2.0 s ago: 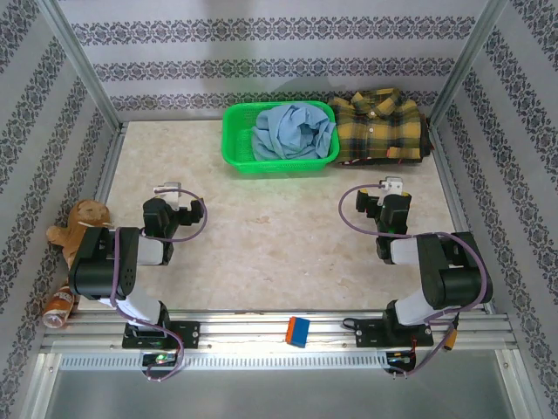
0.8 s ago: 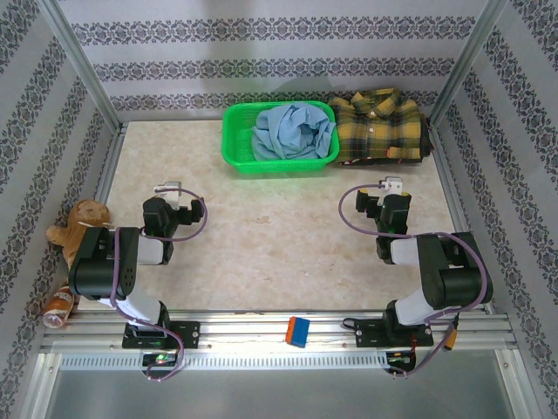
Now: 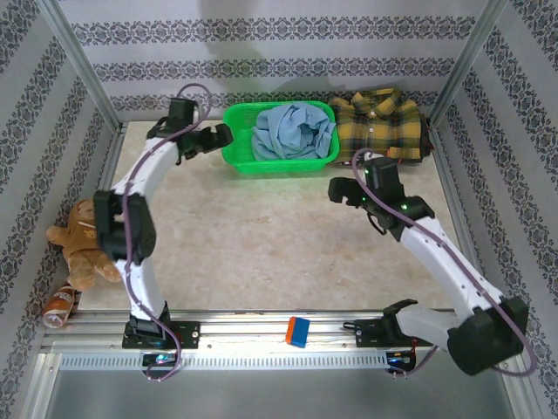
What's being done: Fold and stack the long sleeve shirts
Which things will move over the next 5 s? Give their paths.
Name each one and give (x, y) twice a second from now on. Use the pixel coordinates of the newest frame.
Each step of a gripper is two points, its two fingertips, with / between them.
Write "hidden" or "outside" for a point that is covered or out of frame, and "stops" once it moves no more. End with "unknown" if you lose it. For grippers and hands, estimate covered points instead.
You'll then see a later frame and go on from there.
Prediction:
light blue long sleeve shirt: (293, 133) (293, 133) (286, 138) (280, 168) (257, 171) (267, 124) (378, 154) (353, 178) (332, 197) (327, 198) (323, 199)
green plastic basket: (280, 137) (280, 137) (277, 143) (272, 170) (242, 176) (179, 147) (155, 138) (144, 140) (137, 142) (144, 146) (149, 149)
robot's left gripper: (201, 148)/(227, 138) (211, 154)/(233, 146) (224, 165)/(228, 164) (230, 210)/(234, 207) (218, 221)/(220, 217) (181, 198)/(181, 193) (170, 187)/(169, 183) (156, 182)/(155, 177) (159, 186)/(158, 161) (168, 166)/(174, 136) (224, 162)/(249, 144)
robot's right gripper: (336, 185)/(367, 189) (304, 164)/(334, 167) (291, 143)/(320, 146) (271, 166)/(297, 167) (270, 162)/(271, 163) (309, 85)/(310, 85) (395, 114)/(397, 115) (352, 151)/(353, 152) (316, 154)/(322, 155) (328, 149)/(353, 154) (331, 236)/(356, 235)

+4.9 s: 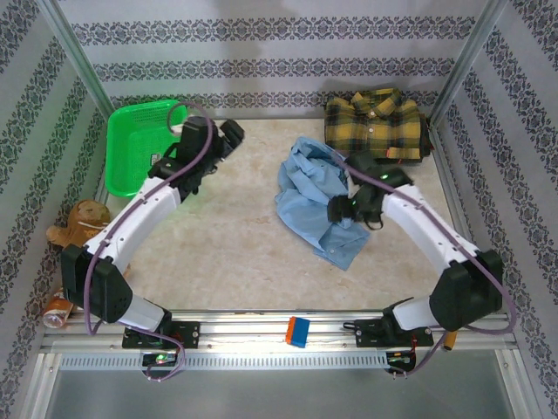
light blue long sleeve shirt: (323, 199) (323, 199) (316, 189) (304, 180) (282, 177) (269, 192) (255, 207) (248, 216) (248, 216) (250, 214) (268, 198)
robot's left gripper: (211, 153)/(234, 131) (213, 207)/(239, 192) (183, 221)/(204, 200) (168, 222)/(186, 198) (153, 173)/(171, 148) (130, 187)/(153, 161) (171, 235)/(200, 217) (175, 252)/(200, 234) (185, 245)/(208, 225) (204, 237)/(226, 217) (217, 208)/(237, 188)
robot's right gripper: (335, 216)/(360, 216) (327, 246)/(348, 245) (317, 237)/(322, 236) (268, 214)/(269, 214) (223, 140)/(224, 140) (167, 175)/(186, 179) (291, 173)/(313, 175) (275, 168)/(294, 170) (292, 154)/(311, 157) (303, 154)/(303, 154) (355, 145)/(356, 146)

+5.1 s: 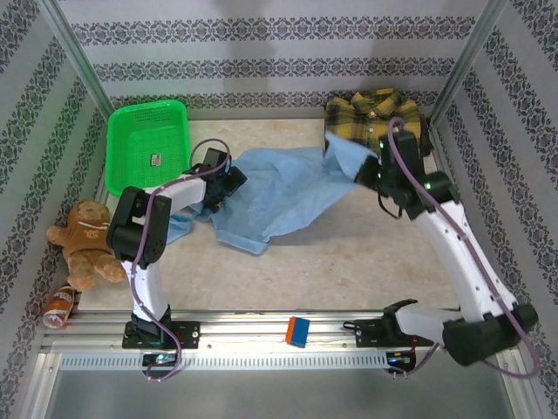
light blue long sleeve shirt: (273, 195) (278, 211) (291, 215) (290, 214) (289, 216) (287, 218) (286, 214) (285, 208) (282, 216) (280, 224) (284, 220)
robot's left gripper: (220, 202)/(239, 182) (225, 194)/(246, 177) (211, 228)/(233, 209) (223, 256)/(242, 234) (222, 245)/(224, 243) (208, 245)/(209, 244) (201, 216)/(201, 215) (188, 242)/(188, 241) (185, 259)/(186, 259) (181, 255)/(181, 255) (190, 209)/(190, 208)
robot's right gripper: (366, 170)/(366, 171) (374, 247)/(389, 258) (343, 176)/(368, 182) (319, 181)/(340, 183) (314, 169)/(332, 171) (310, 173)/(313, 173) (342, 116)/(343, 116) (348, 239)/(354, 241) (373, 190)/(393, 200) (373, 216)/(392, 223) (366, 224)/(383, 232)

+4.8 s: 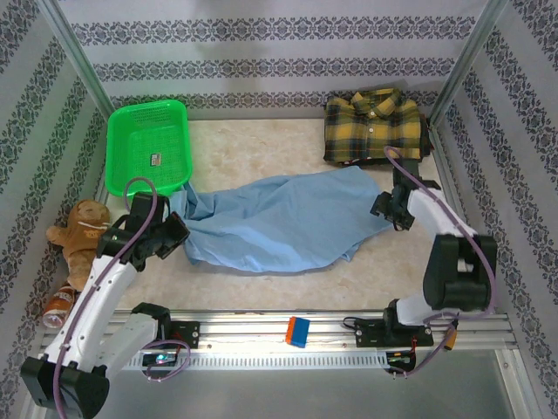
light blue long sleeve shirt: (284, 221) (285, 218) (284, 213) (279, 221) (271, 232) (268, 240) (274, 250) (280, 260) (280, 260) (282, 247) (292, 213)
robot's left gripper: (184, 233)/(184, 232) (199, 186)/(200, 186) (198, 185)/(199, 185) (195, 189)/(196, 189) (194, 187)/(195, 187) (192, 187)/(193, 186) (193, 190)/(194, 189) (190, 207)/(191, 206) (197, 212)/(198, 212) (212, 199)/(212, 198) (211, 153)/(213, 152)
robot's right gripper: (379, 212)/(397, 221) (349, 257)/(363, 263) (351, 258)/(356, 260) (347, 258)/(348, 258) (329, 267)/(329, 267) (297, 247)/(298, 247) (257, 206)/(257, 206) (240, 217)/(255, 222) (341, 232)/(360, 240) (342, 219)/(344, 220) (372, 176)/(372, 176)

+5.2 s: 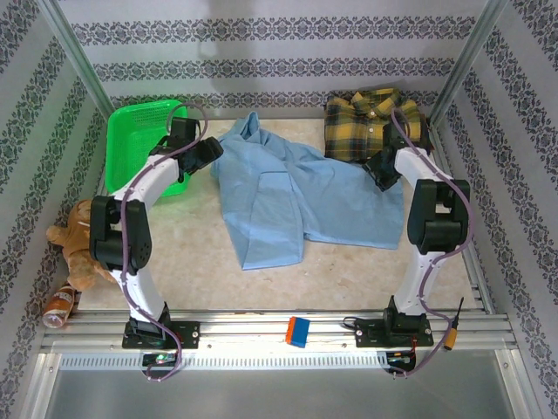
light blue long sleeve shirt: (297, 196) (297, 196) (297, 196) (297, 196) (297, 197) (295, 198) (292, 202) (289, 209) stops
robot's left gripper: (198, 162)/(216, 150) (243, 175)/(262, 168) (258, 177)/(273, 174) (259, 181)/(270, 180) (262, 182)/(262, 182) (261, 193)/(262, 193) (220, 272)/(221, 272) (197, 282)/(209, 278) (218, 245)/(234, 239) (223, 245)/(236, 241) (225, 245)/(231, 243)
robot's right gripper: (368, 172)/(378, 184) (343, 176)/(362, 187) (330, 201)/(349, 209) (329, 203)/(346, 211) (330, 204)/(346, 212) (332, 204)/(349, 214) (336, 198)/(352, 208) (337, 199)/(354, 209) (371, 201)/(391, 214) (388, 214)/(407, 229) (401, 222)/(418, 240)

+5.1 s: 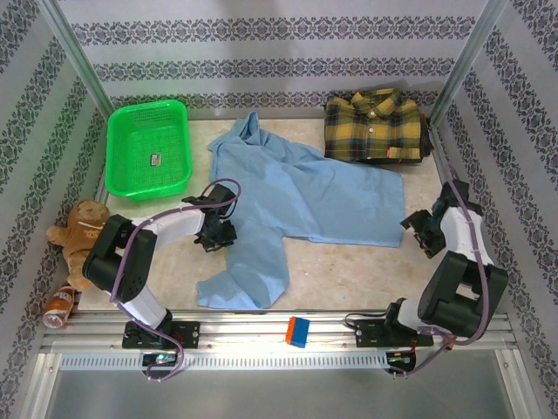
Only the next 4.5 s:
robot's left gripper: (225, 245)/(228, 244) (228, 242)/(229, 242) (228, 236)/(229, 236) (228, 234)/(229, 234) (227, 232)/(228, 232) (222, 237)/(223, 237) (215, 242)/(215, 242) (208, 241)/(208, 241) (214, 217)/(214, 217) (215, 209)/(216, 209)
robot's right gripper: (406, 229)/(421, 248) (393, 236)/(404, 253) (390, 236)/(401, 252) (390, 237)/(401, 253) (387, 240)/(397, 255) (394, 239)/(399, 246) (400, 240)/(400, 240) (400, 244)/(401, 244) (405, 219)/(405, 220) (403, 208)/(404, 209)

